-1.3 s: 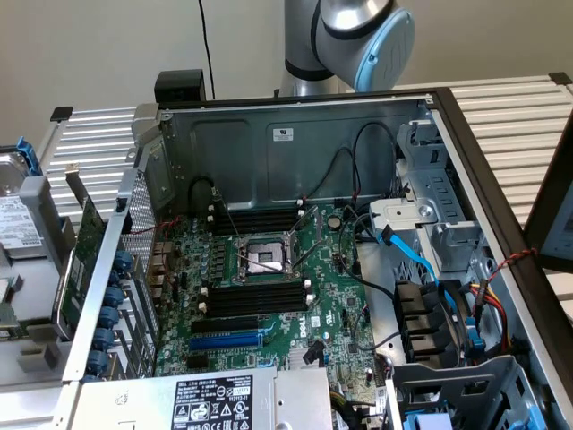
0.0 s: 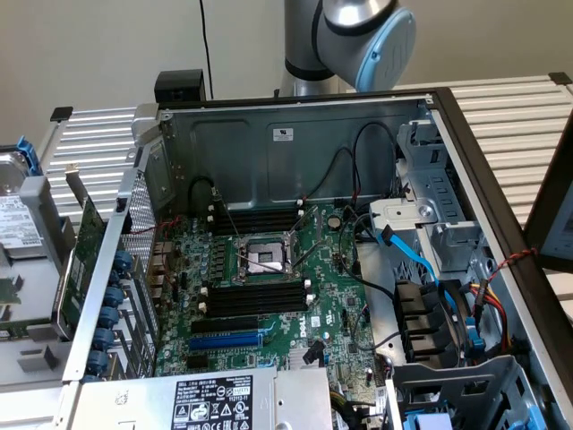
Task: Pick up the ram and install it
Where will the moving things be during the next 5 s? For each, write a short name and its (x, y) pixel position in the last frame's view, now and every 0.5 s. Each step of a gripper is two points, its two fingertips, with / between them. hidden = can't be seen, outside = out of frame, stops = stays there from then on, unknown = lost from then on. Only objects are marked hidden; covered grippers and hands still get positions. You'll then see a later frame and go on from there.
green RAM stick: (4, 290) (4, 274) (4, 259) (4, 243) (4, 225) (4, 205) (7, 188) (20, 183) (42, 182) (69, 179) (94, 176)
black two-finger gripper: outside outside outside outside outside outside (14, 191)/(17, 186) (38, 186)/(41, 181) (60, 184)/(63, 179) (86, 181)/(88, 176) (111, 178)/(114, 173)

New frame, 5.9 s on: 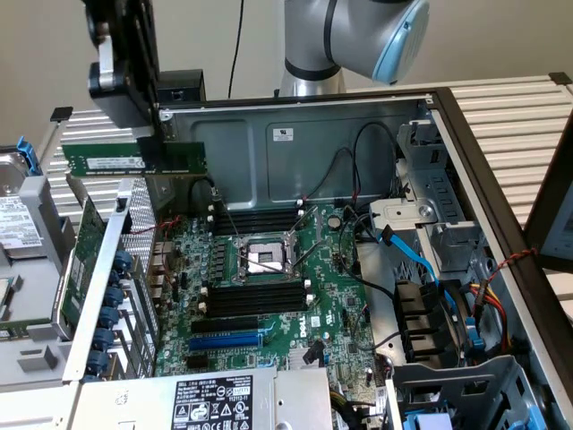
green RAM stick: (135, 159) (152, 148) (170, 139) (191, 135) (209, 132) (222, 127) (229, 125) (230, 130) (231, 132) (235, 134) (242, 134)
black two-finger gripper: (153, 161)/(155, 156) (170, 150)/(172, 145) (187, 141)/(189, 136) (208, 137)/(210, 132) (226, 132)/(227, 128) (238, 127)/(239, 123) (246, 126)/(246, 122) (246, 131)/(247, 126) (247, 133)/(248, 129) (251, 134)/(252, 130) (258, 134)/(259, 130)

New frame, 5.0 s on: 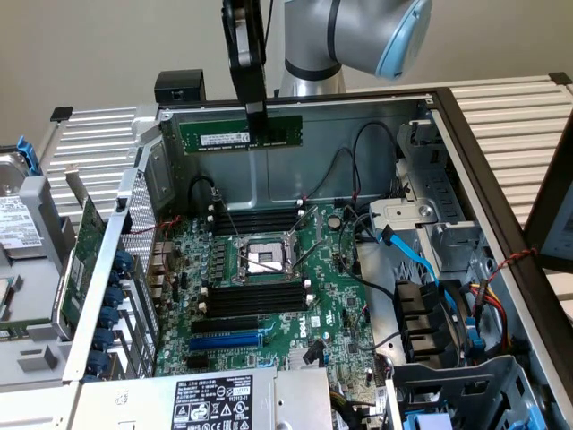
green RAM stick: (242, 134) (243, 134) (243, 134) (244, 134) (245, 135) (245, 137) (244, 140) (245, 142) (245, 148) (246, 154) (248, 161)
black two-finger gripper: (258, 134)/(259, 130) (259, 134)/(260, 130) (259, 134)/(260, 130) (260, 134)/(261, 130) (260, 136)/(261, 131) (260, 138)/(261, 133) (260, 141)/(261, 136) (260, 143)/(261, 138) (261, 149)/(261, 144) (262, 155)/(263, 150) (262, 162)/(263, 158)

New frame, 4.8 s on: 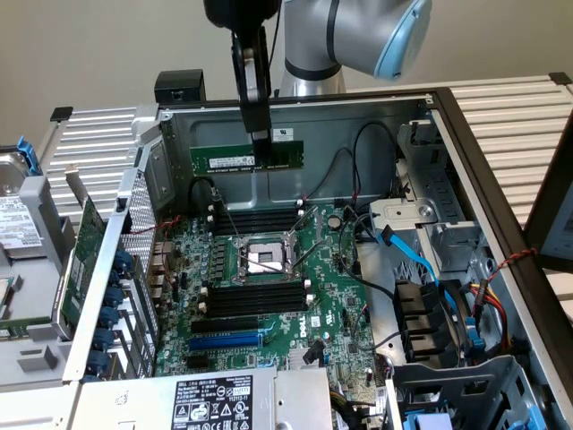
green RAM stick: (247, 158) (248, 166) (249, 174) (249, 183) (250, 194) (251, 205) (251, 213) (252, 220) (252, 228) (252, 236) (253, 243)
black two-finger gripper: (262, 159)/(263, 154) (263, 167)/(264, 163) (264, 175)/(264, 171) (265, 184)/(265, 180) (265, 194)/(265, 190) (265, 206)/(265, 201) (265, 214)/(265, 210) (266, 222)/(266, 217) (266, 230)/(266, 225) (267, 237)/(267, 233) (267, 245)/(267, 240)

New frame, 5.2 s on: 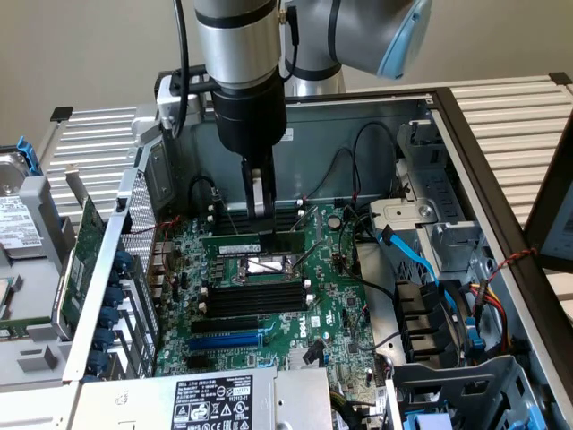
green RAM stick: (253, 245) (254, 250) (254, 253) (254, 255) (254, 258) (255, 262) (255, 265) (255, 269) (255, 272) stops
black two-finger gripper: (267, 247)/(267, 243) (268, 252)/(268, 248) (268, 255)/(268, 250) (268, 258)/(268, 253) (268, 261)/(268, 256) (268, 264)/(268, 260) (268, 268)/(268, 263) (268, 271)/(268, 267) (269, 274)/(269, 270) stops

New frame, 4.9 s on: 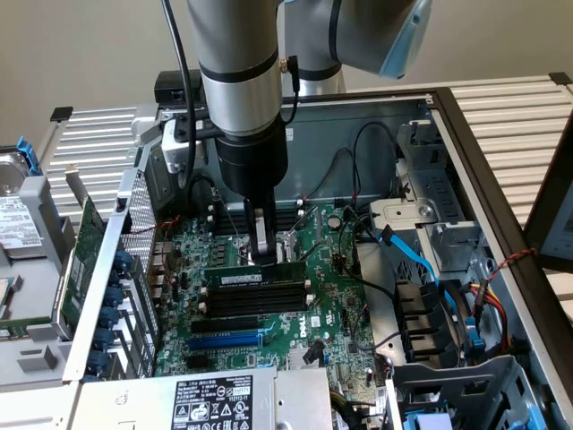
green RAM stick: (255, 276) (255, 276) (254, 277) (254, 279) (254, 280) (254, 282) (254, 283) stops
black two-finger gripper: (269, 278)/(269, 273) (268, 278)/(268, 274) (268, 279)/(268, 275) (268, 280)/(268, 276) (268, 282)/(268, 277) (268, 283)/(268, 279) (268, 285)/(268, 280) stops

